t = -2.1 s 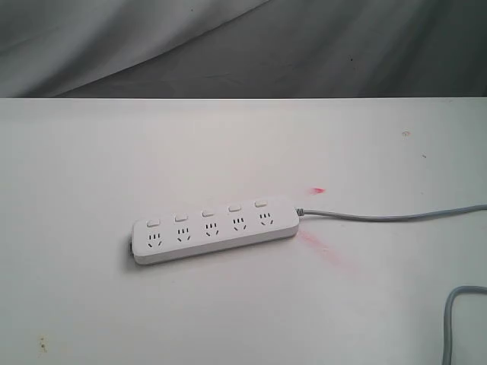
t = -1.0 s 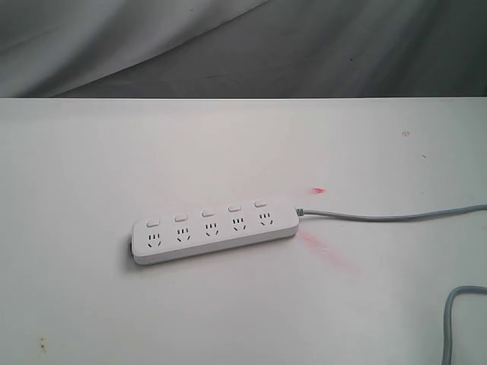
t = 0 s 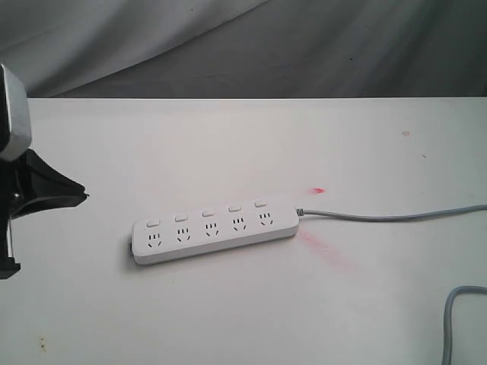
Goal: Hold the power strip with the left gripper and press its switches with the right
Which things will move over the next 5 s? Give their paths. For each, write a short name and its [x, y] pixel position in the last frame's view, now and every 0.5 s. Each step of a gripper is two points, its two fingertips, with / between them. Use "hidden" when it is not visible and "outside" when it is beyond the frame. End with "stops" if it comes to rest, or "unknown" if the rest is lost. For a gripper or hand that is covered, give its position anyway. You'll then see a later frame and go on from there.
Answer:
robot's left gripper: [83, 192]/[83, 194] [99, 196]/[105, 254] [127, 205]/[131, 270] [140, 204]/[143, 261] [147, 216]/[150, 272] [148, 220]/[148, 274] [148, 223]/[147, 267] [146, 224]/[143, 269] stops

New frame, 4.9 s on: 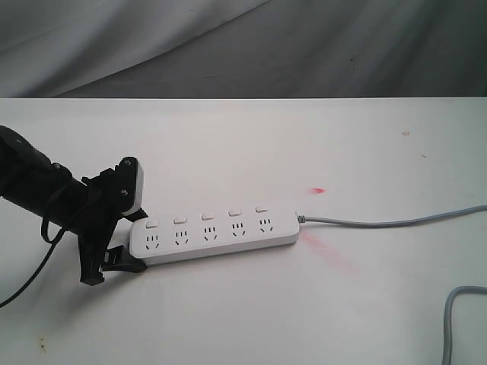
robot's right gripper: outside outside outside outside [342, 136]/[342, 136] [235, 183]/[235, 183] [191, 178]/[191, 178] [160, 203]/[166, 190] [145, 207]/[152, 190] [144, 210]/[151, 192] [144, 219]/[151, 201]

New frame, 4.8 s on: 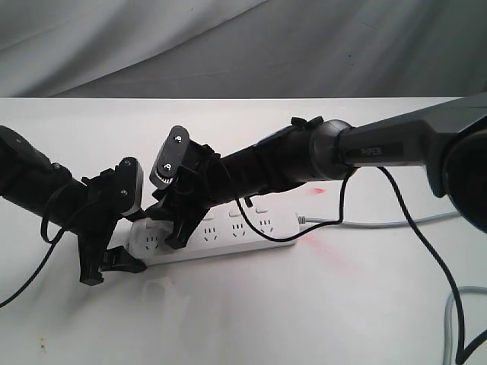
robot's right gripper: [145, 212]/[152, 194] [142, 218]/[150, 200] [144, 218]/[151, 200] [146, 221]/[152, 203] [148, 223]/[153, 204] [150, 218]/[155, 199] [172, 207]/[177, 189] [174, 214]/[179, 195] [176, 215]/[180, 197] [176, 220]/[180, 202] [173, 224]/[178, 206]

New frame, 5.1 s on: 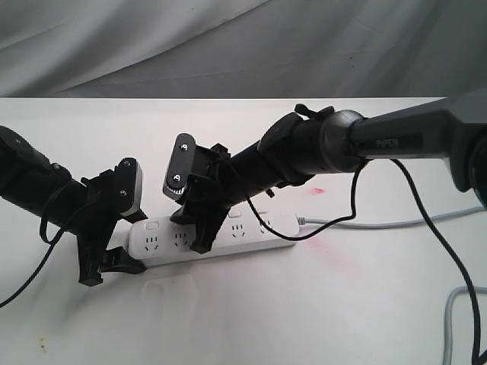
robot's right gripper: [173, 219]/[178, 201] [194, 199]/[199, 180] [201, 206]/[206, 188] [202, 216]/[207, 198] [204, 222]/[208, 205] [206, 189]/[210, 170] [229, 199]/[232, 181] [229, 207]/[233, 189] [229, 217]/[233, 200] [234, 194]/[237, 176] [257, 198]/[261, 181]

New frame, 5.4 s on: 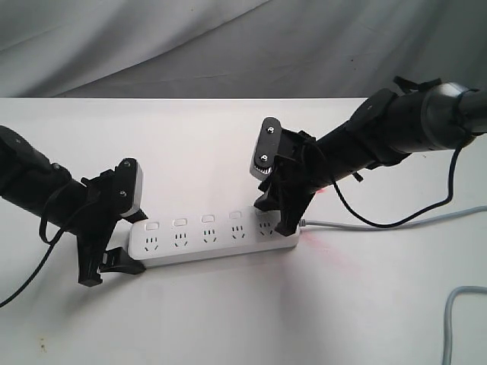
robot's right gripper: [257, 205]/[261, 188] [257, 216]/[262, 200] [260, 192]/[265, 174] [287, 159]/[288, 157] [385, 198]/[385, 198] outside outside outside outside outside outside

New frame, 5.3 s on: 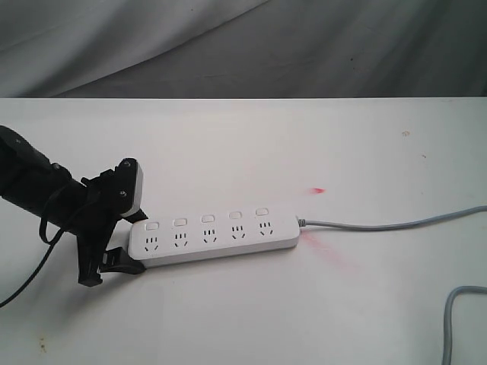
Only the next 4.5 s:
white power strip: [214, 236] [214, 236] [214, 229] [214, 225] stops
robot's left gripper: [146, 225]/[142, 270] [147, 225]/[143, 270] [142, 202]/[141, 264] [35, 23]/[93, 95] outside outside outside outside outside outside

